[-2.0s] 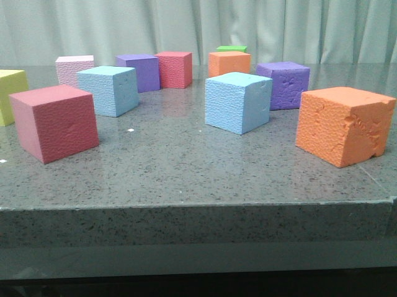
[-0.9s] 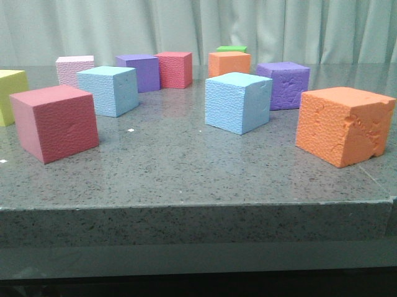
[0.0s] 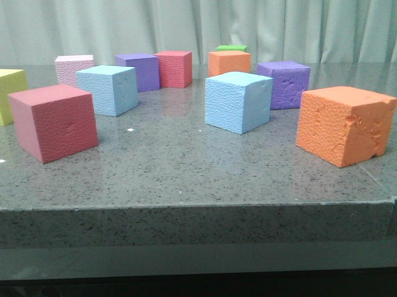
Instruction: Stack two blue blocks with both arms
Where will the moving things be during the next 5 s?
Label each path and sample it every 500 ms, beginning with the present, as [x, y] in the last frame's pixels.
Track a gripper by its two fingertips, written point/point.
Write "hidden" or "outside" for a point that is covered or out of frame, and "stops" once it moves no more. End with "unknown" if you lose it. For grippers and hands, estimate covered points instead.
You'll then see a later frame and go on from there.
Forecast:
light blue foam block: [238, 101] [238, 101] [238, 101] [238, 101] [238, 101] [238, 101] [236, 97] [213, 107] [177, 127] [164, 136] [164, 136]
robot's right gripper: outside outside outside outside [281, 5]/[328, 6] [199, 55]/[239, 53] [204, 83]/[233, 79] [154, 75]/[181, 68] [128, 102]/[146, 88] [124, 114]/[147, 95] outside

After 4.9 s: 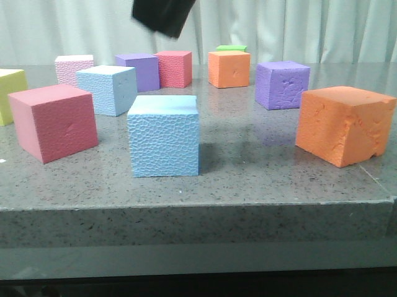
light blue foam block: [108, 90] [108, 90] [108, 90] [108, 90] [108, 90] [108, 90] [108, 90] [106, 63] [107, 24] [125, 10] [154, 13]
robot's left gripper: outside outside outside outside outside [82, 12]/[125, 13] [95, 55]/[135, 56] [104, 36]/[125, 37] outside outside outside

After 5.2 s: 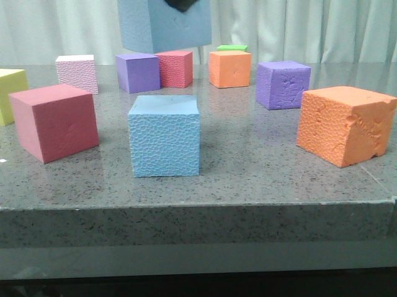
light blue foam block: [164, 14] [162, 53] [174, 73] [171, 75] stops
robot's left gripper: outside outside [169, 12]/[187, 11] [168, 12]/[189, 11] outside outside outside outside outside stops

